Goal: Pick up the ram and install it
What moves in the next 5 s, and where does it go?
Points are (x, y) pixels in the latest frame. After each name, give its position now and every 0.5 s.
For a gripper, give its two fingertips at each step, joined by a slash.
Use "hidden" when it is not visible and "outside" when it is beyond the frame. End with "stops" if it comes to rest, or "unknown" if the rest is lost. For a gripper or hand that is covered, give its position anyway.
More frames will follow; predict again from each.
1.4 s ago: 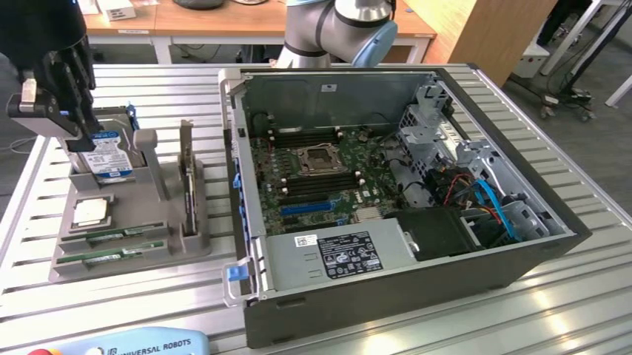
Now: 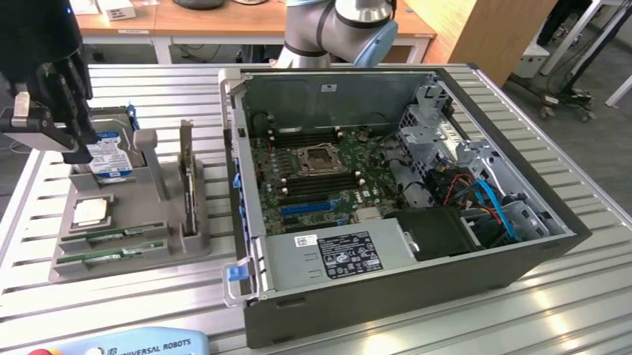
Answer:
gripper: (87, 144)/(81, 161) (86, 147)/(80, 164) (85, 148)/(79, 166) (85, 148)/(79, 166) (87, 151)/(81, 168) (89, 155)/(84, 172) (92, 161)/(87, 178) (95, 166)/(90, 183) (98, 171)/(93, 188) (100, 175)/(95, 192) (102, 179)/(97, 196)

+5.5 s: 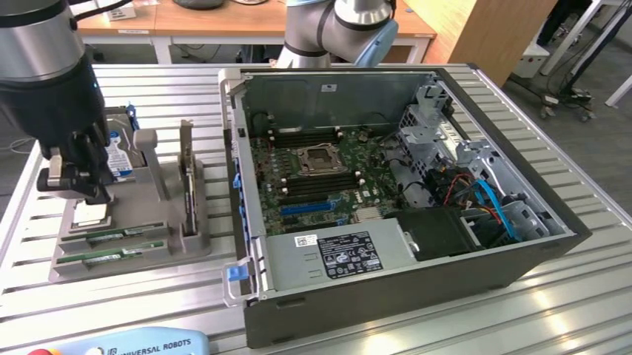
gripper: (104, 184)/(100, 201) (106, 188)/(102, 205) (108, 192)/(104, 209) (110, 197)/(106, 213) (112, 201)/(108, 217) (114, 205)/(110, 221) (114, 206)/(110, 223) (114, 210)/(110, 226) (113, 213)/(109, 230) (115, 216)/(111, 233) (116, 219)/(113, 236)

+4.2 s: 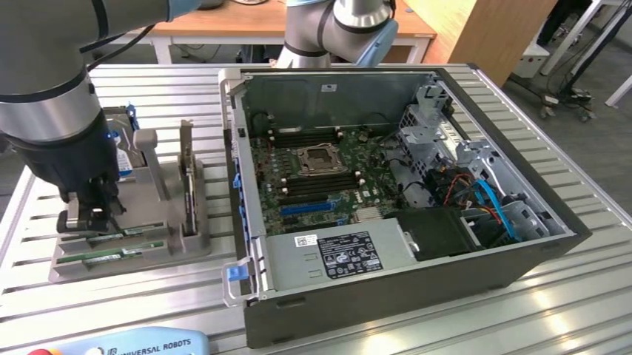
gripper: (114, 215)/(110, 232) (116, 217)/(112, 234) (117, 220)/(113, 236) (118, 223)/(115, 239) (120, 225)/(116, 242) (121, 228)/(118, 244) (122, 230)/(119, 246) (123, 232)/(120, 248) (123, 233)/(120, 249) stops

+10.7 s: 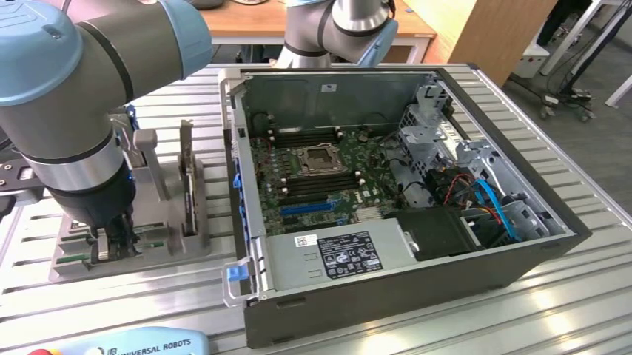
green RAM stick: (111, 254) (111, 254) (111, 254) (111, 254) (111, 254) (111, 254) (110, 254) (109, 252) (107, 247) (103, 243) (100, 238)
gripper: (129, 245)/(128, 255) (129, 245)/(128, 255) (129, 245)/(128, 255) (128, 249)/(128, 251) (128, 249)/(128, 250) (128, 249)/(128, 250) (128, 249)/(128, 250) (126, 246)/(126, 247) (124, 242)/(124, 243) (121, 237)/(121, 238) (118, 231)/(118, 232)

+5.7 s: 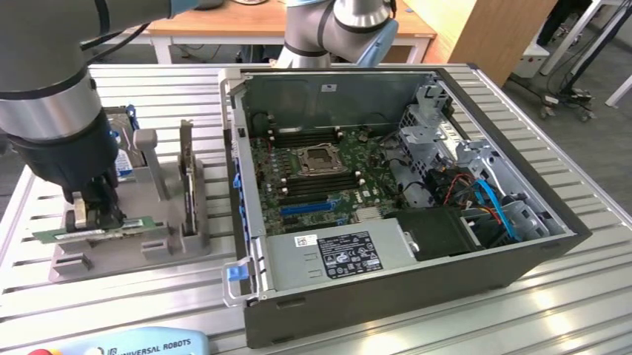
green RAM stick: (95, 231) (91, 225) (86, 219) (82, 213) (78, 208) (74, 203) (70, 198) (66, 193) (63, 189) (59, 184) (56, 180)
gripper: (114, 223)/(114, 225) (110, 218)/(110, 219) (107, 212)/(107, 213) (104, 206)/(104, 207) (101, 200)/(100, 202) (98, 195)/(97, 197) (95, 190)/(94, 191) (92, 185)/(91, 186) (89, 179)/(88, 181) (85, 174)/(85, 175) (83, 169)/(82, 170)

